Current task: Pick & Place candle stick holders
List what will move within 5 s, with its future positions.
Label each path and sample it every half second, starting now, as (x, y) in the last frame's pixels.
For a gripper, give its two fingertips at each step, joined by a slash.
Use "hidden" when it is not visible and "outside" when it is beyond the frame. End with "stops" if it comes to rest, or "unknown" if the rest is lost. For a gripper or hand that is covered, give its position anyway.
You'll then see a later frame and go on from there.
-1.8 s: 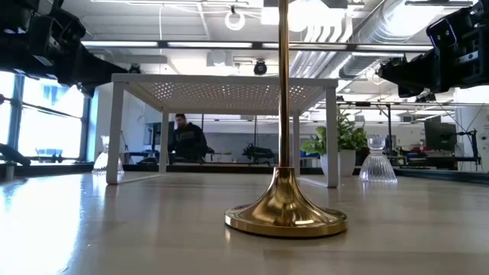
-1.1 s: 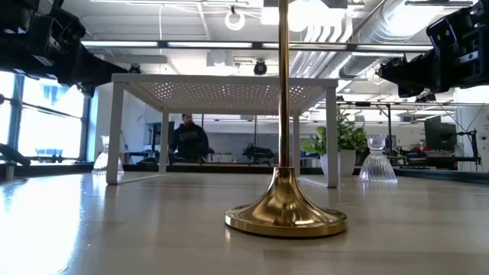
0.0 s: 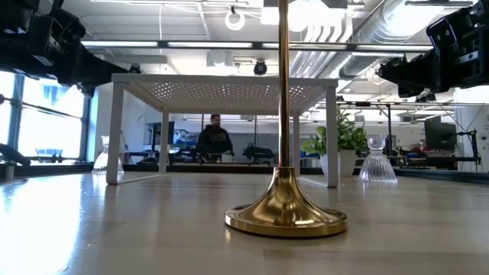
robot's right gripper: (380, 74)/(380, 74) (380, 74)/(380, 74) (380, 74)/(380, 74) (378, 68)/(378, 68) (372, 63)/(372, 63) (372, 64)/(370, 70) (371, 75)/(373, 84) (357, 66)/(363, 77) (368, 80)/(383, 89) (367, 120)/(378, 122) (365, 131)/(374, 133)

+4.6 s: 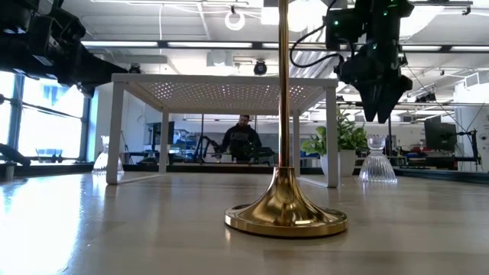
ribbed clear glass candle holder: (377, 160) (377, 160) (377, 160) (377, 160) (379, 160) (380, 160) (380, 159) (378, 155) (365, 119) (337, 62) (305, 65)
robot's right gripper: (367, 123)/(378, 125) (365, 133)/(374, 135) (360, 133)/(370, 136) (360, 133)/(370, 136) (360, 133)/(371, 136) (365, 144)/(374, 146) (370, 146)/(372, 146) (376, 142)/(377, 142) (372, 96)/(373, 96) (333, 45)/(334, 46) (291, 56)/(292, 56)

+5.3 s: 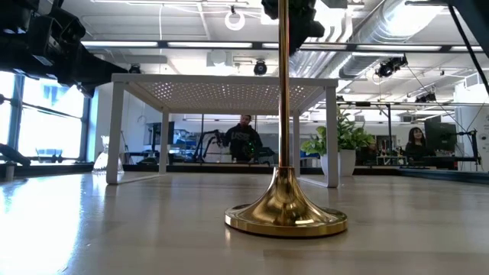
ribbed clear glass candle holder: (287, 66) (285, 69) (283, 71) (279, 71) (276, 71) stops
robot's right gripper: (289, 56)/(290, 56) (290, 65)/(291, 65) (282, 62)/(283, 63) (278, 61)/(280, 63) (270, 57)/(276, 62) (266, 51)/(272, 58) outside/(282, 1) outside outside outside outside

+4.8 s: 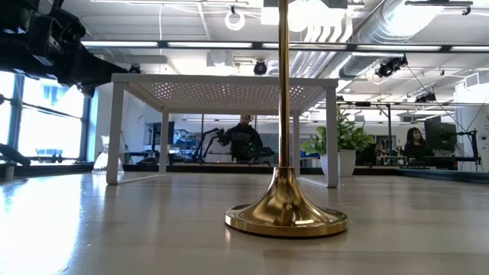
robot's left gripper: (126, 74)/(126, 74) (126, 74)/(126, 74) (127, 72)/(127, 71) (124, 64)/(124, 64) (113, 22)/(113, 22) (111, 18)/(111, 18) stops
robot's right gripper: outside outside outside outside outside outside outside outside/(325, 5) outside/(316, 2) outside/(293, 13) (272, 4)/(287, 13)

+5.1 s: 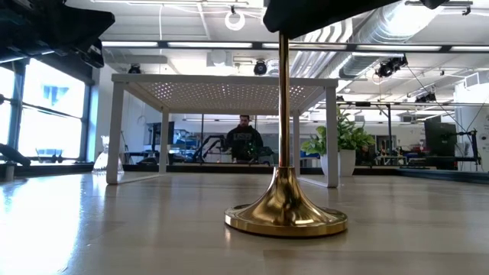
tall gold candlestick holder: (284, 141) (291, 117) (297, 93) (293, 84) (268, 67) (224, 41) (181, 27) (151, 16) (129, 4) (125, 6) (116, 7)
robot's left gripper: (111, 16)/(111, 16) (112, 22)/(112, 22) (96, 9)/(96, 9) (96, 7)/(85, 0) outside outside outside outside outside outside outside
robot's right gripper: (275, 5)/(285, 12) (280, 3)/(281, 4) outside outside outside outside outside outside outside outside outside

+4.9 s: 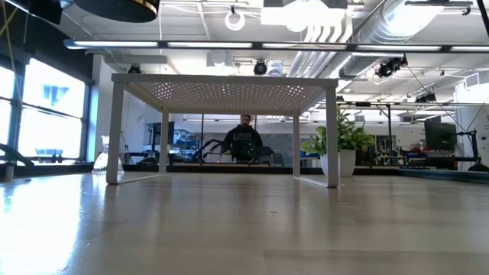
tall gold candlestick holder: (116, 7) (116, 10) (115, 13) (118, 15) (111, 15) (107, 19) (115, 19) (126, 14) (138, 9) (158, 6) (178, 4)

